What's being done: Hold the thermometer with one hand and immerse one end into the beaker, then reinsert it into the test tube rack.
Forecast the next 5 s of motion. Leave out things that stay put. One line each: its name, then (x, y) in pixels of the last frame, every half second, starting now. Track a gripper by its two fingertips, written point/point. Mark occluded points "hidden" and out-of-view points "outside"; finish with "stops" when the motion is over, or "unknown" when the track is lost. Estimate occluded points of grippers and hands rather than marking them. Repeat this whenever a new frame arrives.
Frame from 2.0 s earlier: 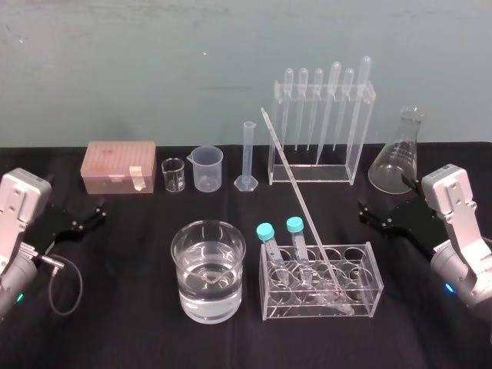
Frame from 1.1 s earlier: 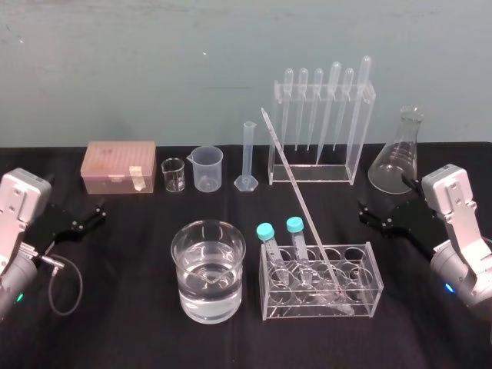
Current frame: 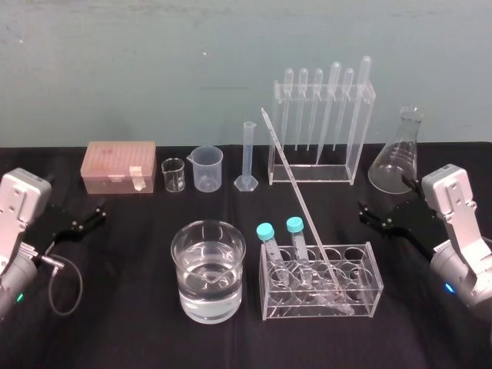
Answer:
robot's right gripper: (354, 197)/(394, 175) (354, 197)/(394, 175) (354, 197)/(394, 175) (354, 197)/(394, 175) (367, 184)/(409, 169) (332, 191)/(368, 167) (278, 185)/(314, 161) (255, 175)/(291, 151) (252, 173)/(288, 150) (257, 169)/(282, 153) (268, 163)/(275, 159)

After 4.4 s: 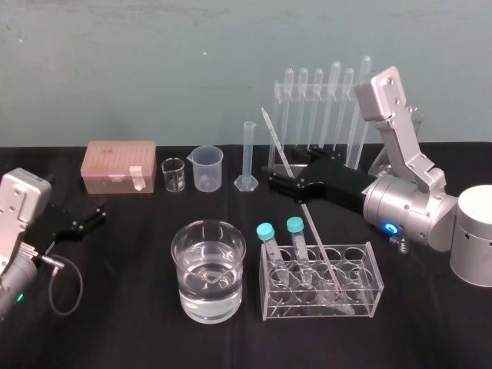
glass thermometer with red bulb: (302, 203) (305, 196) (309, 188) (315, 180) (331, 168) (348, 156) (316, 118) (271, 74) (230, 95) (191, 161) (194, 188)
robot's right gripper: (256, 170)/(283, 152) (265, 164)/(277, 157) (271, 162)/(274, 160) (291, 136)/(294, 134) (335, 130)/(337, 128) (336, 121)/(339, 119) (352, 23)/(355, 22) outside (175, 46)/(176, 44) (163, 132)/(164, 129) (167, 164)/(168, 162)

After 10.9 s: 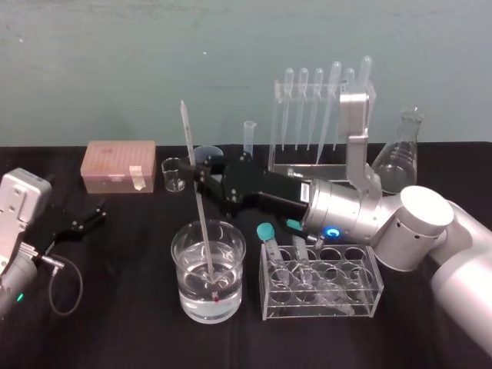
glass thermometer with red bulb: (199, 201) (217, 84) (336, 50) (351, 124) (346, 153) (333, 167) (327, 184) (325, 196) (325, 196) (318, 197) (311, 199)
robot's right gripper: (171, 167)/(172, 164) (189, 42)/(191, 38) outside (337, 93)/(339, 91) (328, 117)/(330, 114) (315, 129)/(317, 127) (309, 147)/(311, 145) (306, 164)/(308, 161) (307, 163)/(309, 161) (300, 168)/(309, 157) (293, 171)/(315, 147)

